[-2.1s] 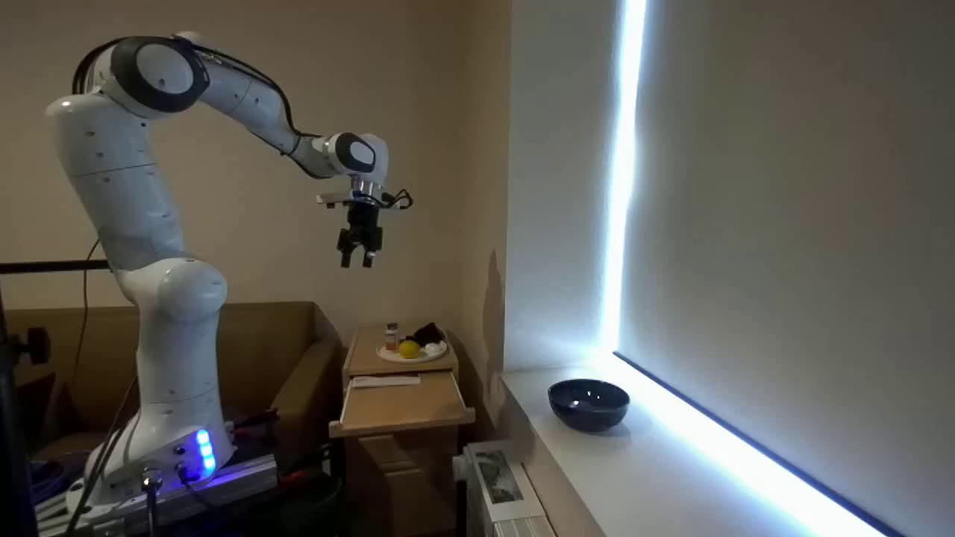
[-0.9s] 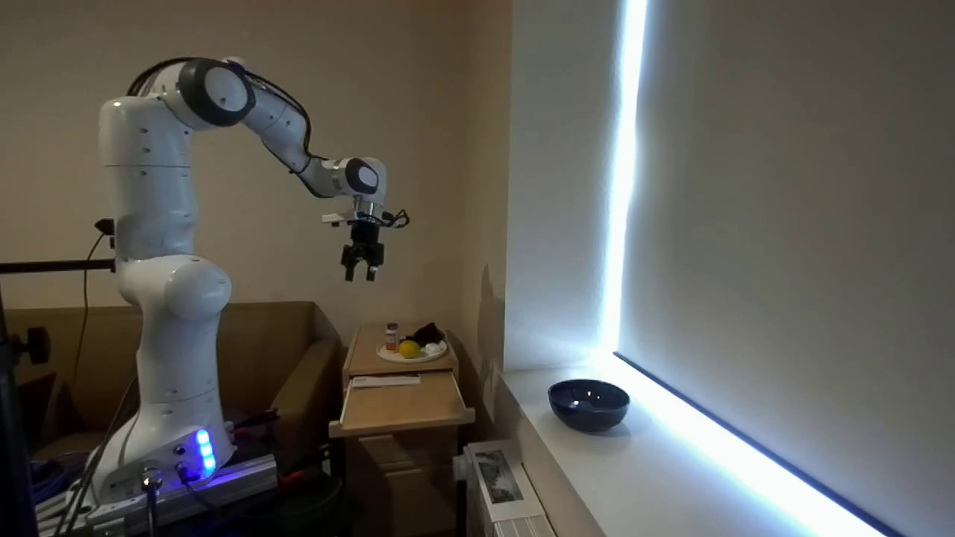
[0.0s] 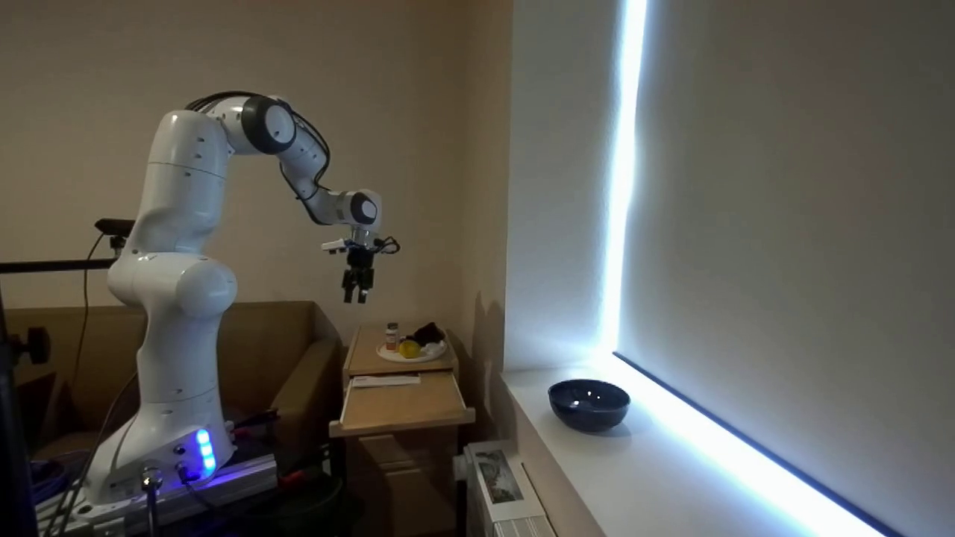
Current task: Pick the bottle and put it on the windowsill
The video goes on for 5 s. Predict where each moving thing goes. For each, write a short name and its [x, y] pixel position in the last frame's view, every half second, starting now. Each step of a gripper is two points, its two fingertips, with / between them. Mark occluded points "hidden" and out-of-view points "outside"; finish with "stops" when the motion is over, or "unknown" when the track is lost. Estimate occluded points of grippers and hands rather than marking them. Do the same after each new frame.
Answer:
gripper: [362, 304]/[349, 304] [367, 325]/[364, 320] [365, 321]/[365, 315] [369, 311]/[375, 302] [376, 313]/[384, 302] [389, 324]/[400, 313] [385, 319]/[396, 309] [391, 327]/[402, 318] [387, 333]/[399, 325] [385, 336]/[397, 328] [385, 340]/[395, 333]

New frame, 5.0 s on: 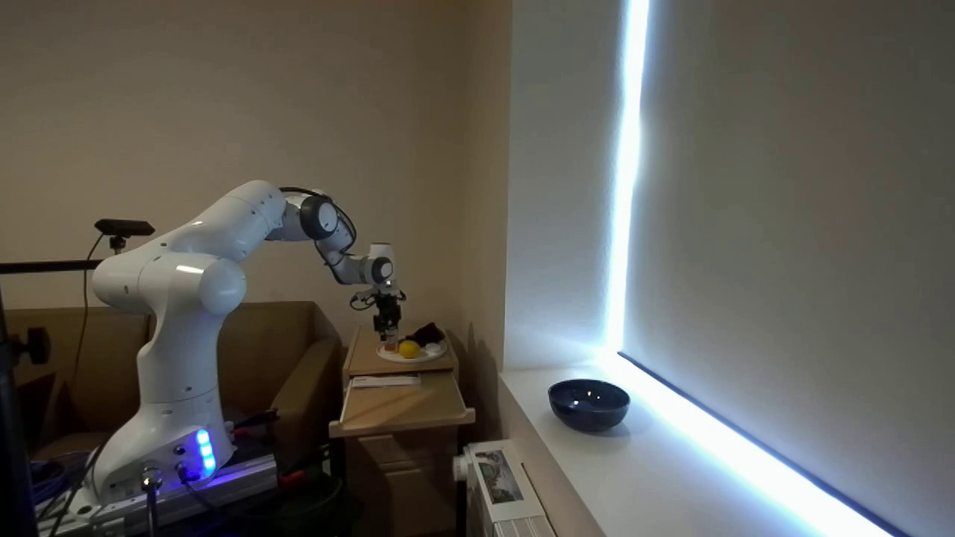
small spice bottle: [391, 337] [392, 334] [405, 310] [412, 303] [420, 317] [423, 332] [441, 334] [501, 334] [514, 340] [524, 353] [532, 361]
gripper: [385, 340]/[395, 333] [388, 336]/[395, 331] [405, 310]/[411, 304] [408, 301]/[417, 296] [414, 315]/[429, 311] [416, 333]/[435, 329] [424, 335]/[443, 331] [498, 331]/[518, 325] [500, 337]/[519, 332] [521, 355]/[541, 351] [522, 358]/[542, 356]

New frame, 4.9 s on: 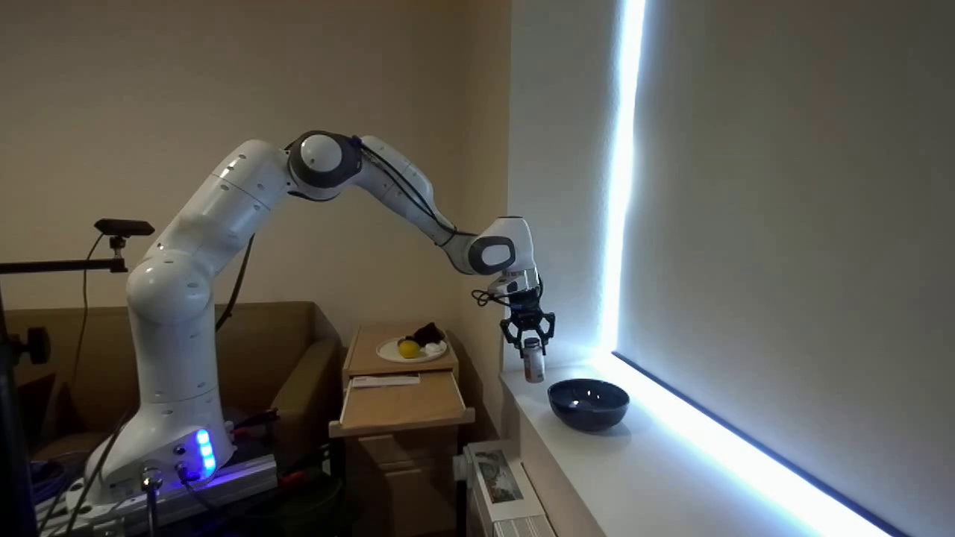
small spice bottle: [533, 359] [530, 365] [530, 373] [525, 371] [521, 370] [520, 370] [527, 374] [535, 379] stops
gripper: [524, 357]/[544, 354] [522, 361]/[541, 359] [523, 370]/[542, 369] [536, 385]/[556, 385] [534, 382]/[553, 382] [511, 364]/[529, 363] [528, 376]/[546, 374] [530, 377]/[549, 376] [528, 376]/[547, 376] [524, 379]/[556, 379] [530, 353]/[563, 352]

